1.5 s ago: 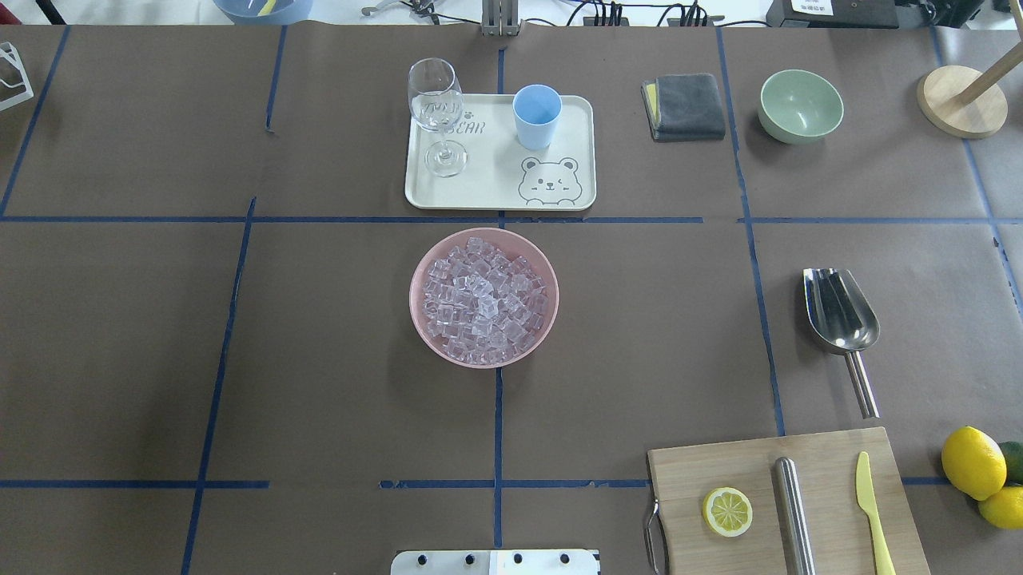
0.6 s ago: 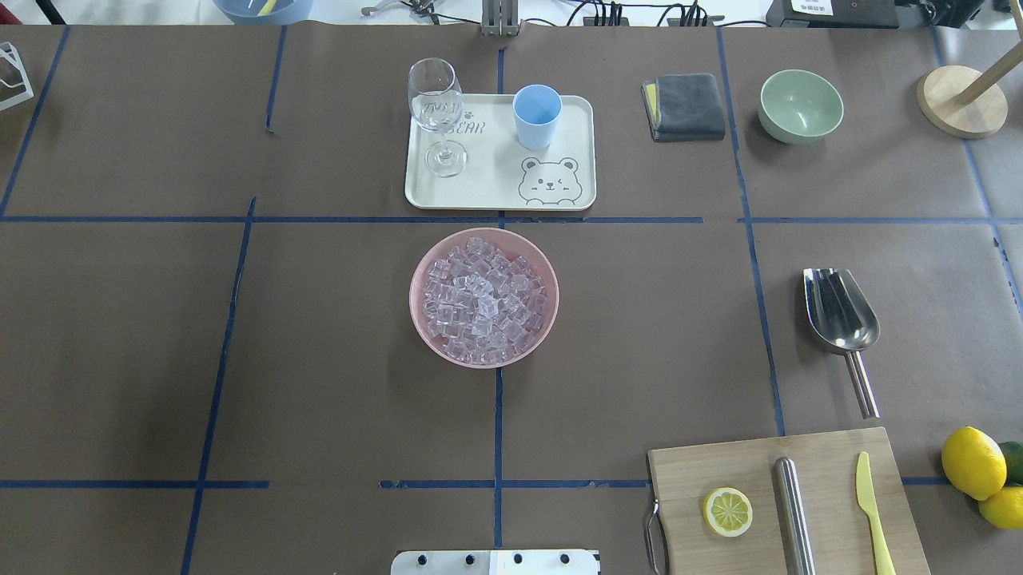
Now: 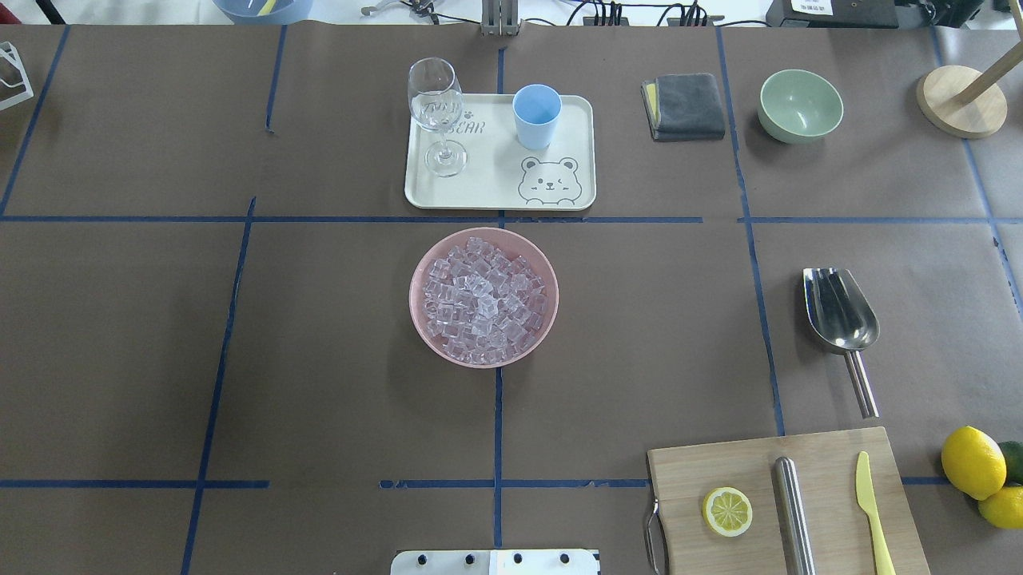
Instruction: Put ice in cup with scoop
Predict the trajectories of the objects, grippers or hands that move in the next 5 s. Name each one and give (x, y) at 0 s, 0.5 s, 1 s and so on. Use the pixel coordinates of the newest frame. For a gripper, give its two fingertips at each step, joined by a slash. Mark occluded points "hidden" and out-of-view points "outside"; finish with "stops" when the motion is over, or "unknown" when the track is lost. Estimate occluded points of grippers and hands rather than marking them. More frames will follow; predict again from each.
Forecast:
metal scoop: (844, 326) (844, 326) (844, 326) (844, 326) (844, 326) (844, 326) (844, 326) (847, 326) (842, 296) (832, 231) (793, 160)
robot's left gripper: outside (102, 180)/(123, 228) (186, 193)/(196, 247) (211, 199)/(220, 253) (213, 200)/(222, 253) (214, 200)/(222, 254) (214, 201)/(222, 254) (213, 204)/(222, 256) (215, 204)/(224, 256) (220, 200)/(228, 253) (223, 198)/(230, 251)
robot's right gripper: outside outside (946, 238)/(1007, 241) (907, 314)/(971, 320) (853, 374)/(915, 379) (829, 384)/(888, 387) (827, 389)/(876, 391) (841, 390)/(856, 391) (837, 369)/(850, 369) (844, 315)/(857, 312) (813, 237)/(827, 231)

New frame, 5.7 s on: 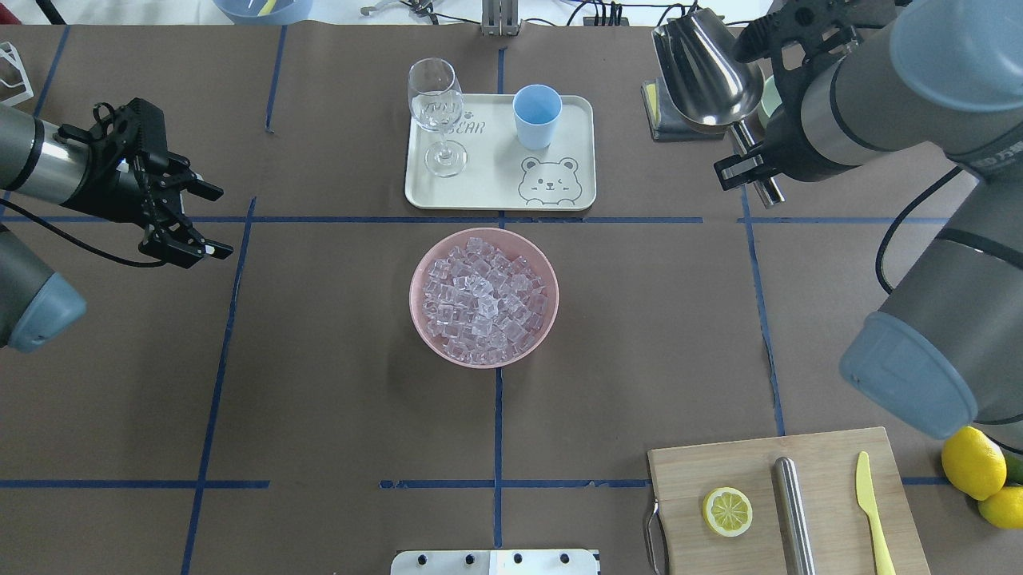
metal scoop: (714, 88) (699, 108) (677, 138) (649, 185) (634, 221) (623, 241) (618, 252) (606, 252) (597, 253) (600, 263) (595, 270)
robot's left gripper: (221, 201)/(229, 253) (223, 204)/(231, 256) (239, 209)/(246, 261) (282, 231)/(285, 284) (341, 265)/(344, 319) (373, 286)/(376, 340) (393, 290)/(397, 345) (399, 285)/(403, 340) stops
robot's right gripper: (736, 179)/(752, 173) (734, 184)/(749, 174) (747, 195)/(758, 180) (714, 252)/(722, 237) (709, 265)/(714, 250) (707, 270)/(711, 254) (702, 278)/(706, 261) (684, 270)/(688, 254) (685, 260)/(685, 243) (668, 260)/(666, 244) (659, 256)/(656, 240)

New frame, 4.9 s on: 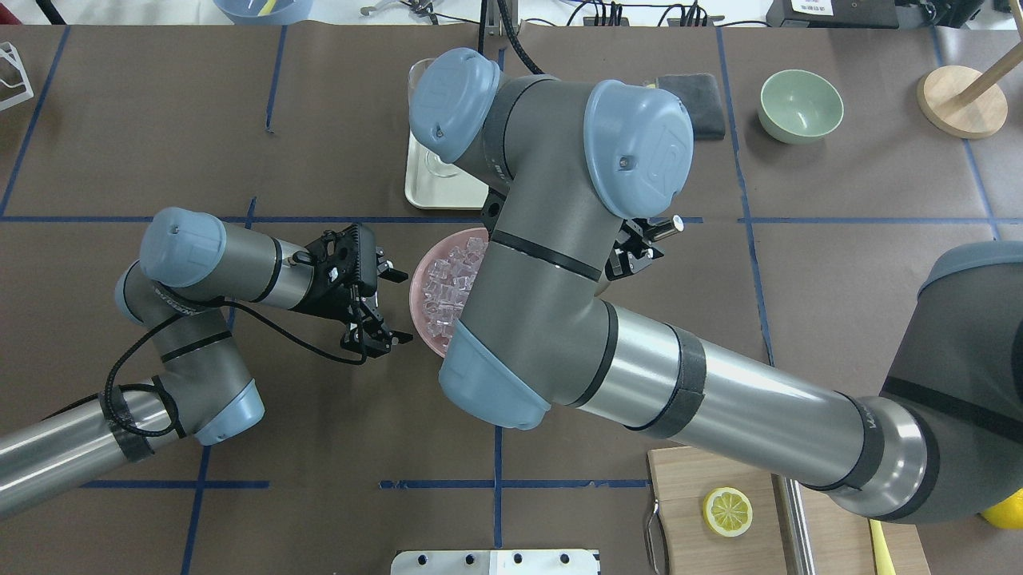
metal scoop: (596, 268) (592, 273) (581, 280) (568, 288) (553, 294) (535, 299) (536, 303) (545, 308) stops
pink bowl of ice: (484, 297) (484, 297) (484, 297) (484, 297) (484, 297) (483, 297) (488, 297) (497, 294) (500, 290) stops
robot's right gripper: (655, 255)/(653, 240) (658, 262)/(655, 246) (646, 276)/(643, 261) (637, 279)/(634, 264) (620, 277)/(618, 262) (607, 288)/(604, 273) (603, 288)/(601, 273) (620, 293)/(618, 279) (621, 299)/(619, 285) (619, 304)/(618, 290) (607, 311)/(607, 297)

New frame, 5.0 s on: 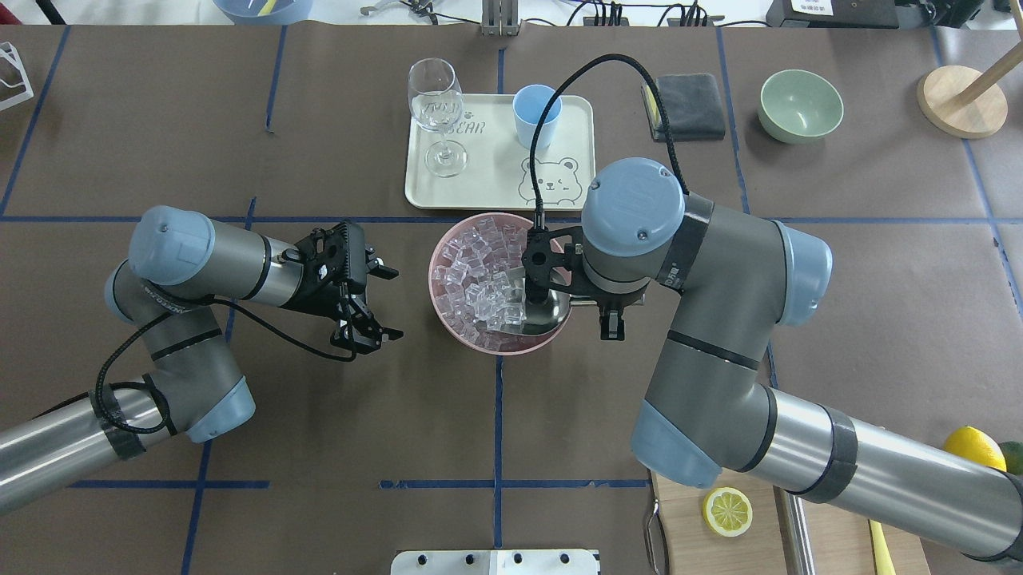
metal scoop: (545, 303) (535, 288) (539, 273) (545, 248) (555, 192) (583, 143) (630, 118) (646, 120) (628, 130) (602, 122) (584, 112)
robot's left gripper: (394, 280)/(398, 335) (393, 280)/(397, 335) (390, 275)/(394, 330) (384, 271)/(389, 325) (351, 249)/(356, 303) (259, 195)/(272, 248) (104, 145)/(132, 194) outside outside outside outside
robot's right gripper: (607, 311)/(607, 297) (606, 306)/(606, 292) (609, 299)/(609, 285) (621, 272)/(622, 258) (615, 244)/(618, 232) (649, 193)/(656, 182) (695, 174)/(705, 164) (677, 184)/(688, 176) (656, 194)/(668, 186) (632, 180)/(645, 173) (621, 173)/(634, 165)

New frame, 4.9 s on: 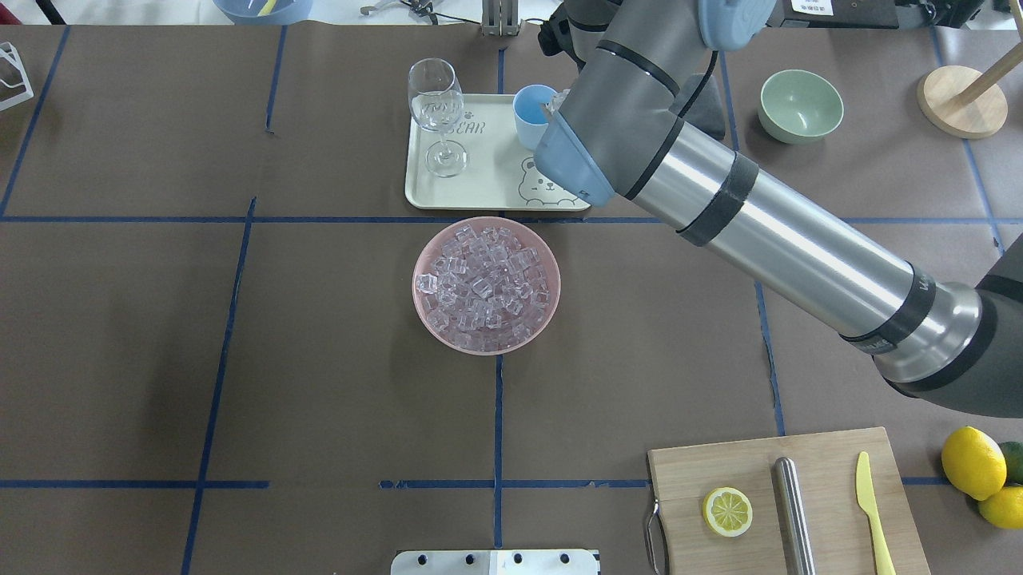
metal scoop: (588, 115) (574, 105) (570, 95) (568, 86) (566, 77) hidden (807, 168) (851, 234) (860, 281) (845, 306) (838, 317)
robot's right gripper: (620, 172)/(633, 165) (613, 168)/(627, 161) (610, 165)/(623, 157) (604, 168)/(617, 159) (635, 141)/(648, 132) (720, 161)/(736, 155) (813, 237)/(832, 235) (847, 302)/(864, 303) (851, 360)/(866, 361) (838, 378)/(852, 379) (834, 380)/(849, 381)

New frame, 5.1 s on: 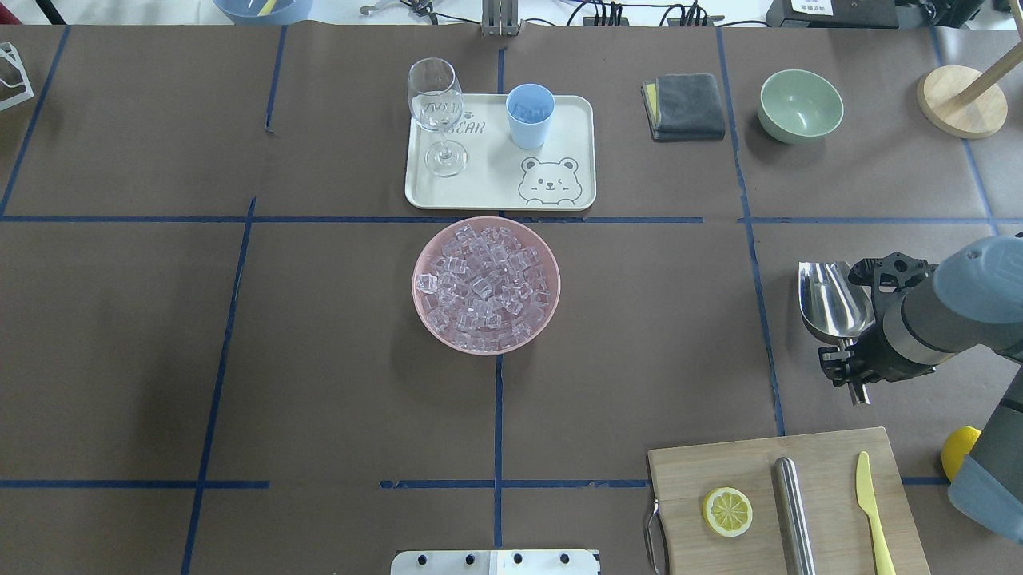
robot's right gripper: (834, 381)/(849, 381) (823, 379)/(856, 380) (812, 357)/(877, 357) (945, 299)/(1006, 287) outside outside outside outside outside outside outside

